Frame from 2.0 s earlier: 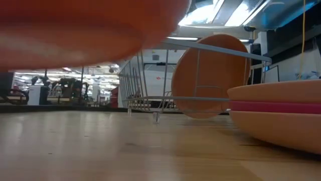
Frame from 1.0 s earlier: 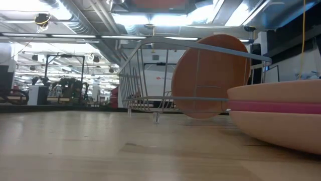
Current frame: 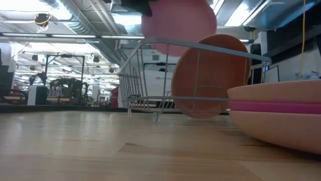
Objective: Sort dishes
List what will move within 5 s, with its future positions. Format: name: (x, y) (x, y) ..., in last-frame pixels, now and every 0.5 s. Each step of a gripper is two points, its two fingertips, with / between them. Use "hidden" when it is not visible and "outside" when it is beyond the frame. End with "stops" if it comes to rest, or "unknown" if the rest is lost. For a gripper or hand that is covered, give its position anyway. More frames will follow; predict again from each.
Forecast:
pink plate: (179, 24) (180, 43) (179, 47) (179, 47) (181, 43) (183, 39) (182, 31) (181, 35) (182, 38) (184, 41) (181, 45)
robot's left gripper: (150, 16)/(150, 16) (154, 29)/(154, 29) (154, 30)/(154, 30) (154, 29)/(154, 29) (156, 27)/(156, 27) (157, 24)/(157, 24) (154, 15)/(155, 15) (155, 18)/(156, 18) (157, 29)/(158, 29) (157, 30)/(157, 30) (155, 32)/(155, 32)
robot's right gripper: outside outside (221, 8)/(218, 16) (203, 13)/(203, 21) (192, 20)/(193, 27) (191, 26)/(191, 28) (188, 30)/(188, 30) (186, 30)/(186, 31) (187, 29)/(187, 29) (185, 26)/(185, 28) (185, 26)/(184, 28)

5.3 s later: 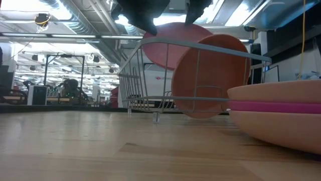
pink plate: (180, 47) (180, 44) (180, 41) (181, 39) (183, 42) (179, 47) (178, 62) stops
robot's left gripper: (155, 33)/(155, 33) (155, 27)/(155, 27) (156, 27)/(156, 27) (155, 26)/(157, 26) (150, 9)/(153, 9) (133, 2)/(137, 1) (126, 13)/(130, 13) (125, 19)/(129, 18) (125, 19)/(129, 18) (127, 21)/(130, 20) (130, 32)/(134, 28)
robot's right gripper: (185, 26)/(184, 27) (184, 28)/(184, 29) (183, 27)/(183, 29) (182, 28)/(182, 29) (183, 31)/(183, 31) (179, 31)/(179, 31) (176, 40)/(175, 40) stops

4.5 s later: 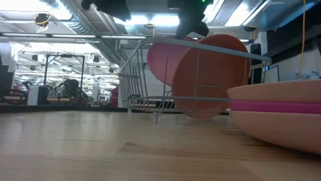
pink plate: (177, 62) (176, 62) (176, 62) (176, 62) (176, 62) (175, 61) (174, 60) (174, 59) (173, 58) (172, 56) (171, 53)
robot's left gripper: (127, 21)/(130, 20) (130, 32)/(134, 28) (112, 36)/(114, 33) (99, 41)/(99, 41) (131, 52)/(131, 52) (153, 56)/(153, 55) (158, 49)/(158, 49) (160, 44)/(160, 44) (162, 40)/(162, 40) (163, 38)/(163, 38) (170, 35)/(170, 35)

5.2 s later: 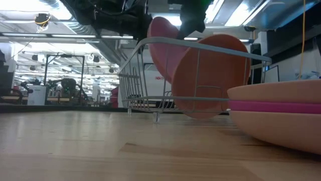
pink plate: (170, 51) (169, 52) (168, 52) (172, 50) (174, 47) (175, 48) (176, 49) (178, 53) (181, 56) (183, 56) (186, 55)
robot's left gripper: (170, 34)/(170, 34) (170, 33)/(170, 33) (169, 35)/(169, 35) (169, 35)/(169, 35) (171, 32)/(171, 32) (171, 32)/(171, 32) (171, 32)/(171, 32) (171, 32)/(171, 32) (171, 32)/(171, 32) (171, 31)/(171, 31) (172, 22)/(171, 22)
robot's right gripper: (178, 41)/(178, 40) (178, 41)/(178, 41) (182, 40)/(182, 40) (190, 35)/(190, 35) (192, 34)/(192, 34) (202, 37)/(202, 37) (202, 37)/(202, 37) (204, 38)/(204, 38) (207, 44)/(207, 44) (208, 48)/(208, 47) (211, 54)/(213, 53)

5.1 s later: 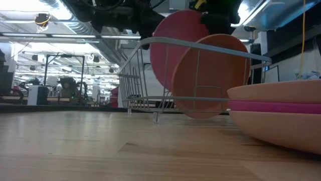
pink plate: (186, 54) (199, 53) (200, 52) (199, 50) (196, 49) (193, 48) (196, 53) (195, 75) (194, 77) stops
robot's left gripper: (171, 24)/(171, 24) (171, 28)/(171, 28) (171, 28)/(171, 28) (170, 31)/(170, 31) (170, 32)/(170, 32) (169, 32)/(169, 32) (168, 33)/(168, 33) (168, 32)/(168, 32) outside outside outside
robot's right gripper: (212, 55)/(214, 54) (233, 57)/(233, 56) (240, 58)/(240, 58) (240, 58)/(240, 58) (230, 57)/(230, 58) (244, 57)/(243, 58) (259, 53)/(256, 56) (265, 51)/(262, 54) (223, 19)/(223, 23) outside outside

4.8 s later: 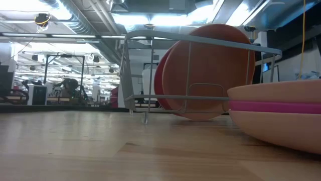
pink plate: (194, 77) (194, 77) (194, 77) (194, 77) (194, 77) (200, 80) stops
orange plate: (209, 72) (209, 72) (209, 72) (209, 72) (209, 72) (217, 76) stops
robot's left gripper: outside outside outside outside outside outside outside (181, 23)/outside (260, 68)/(283, 29) (238, 104)/(259, 75) (238, 104)/(251, 85)
robot's right gripper: outside outside (292, 32)/(274, 40) (282, 53)/(268, 56) (275, 54)/(275, 54) (272, 58)/(272, 58) (279, 59)/(279, 59) (292, 57)/(292, 57) (292, 50)/(291, 50) (292, 42)/(292, 43) (292, 42)/(291, 43)

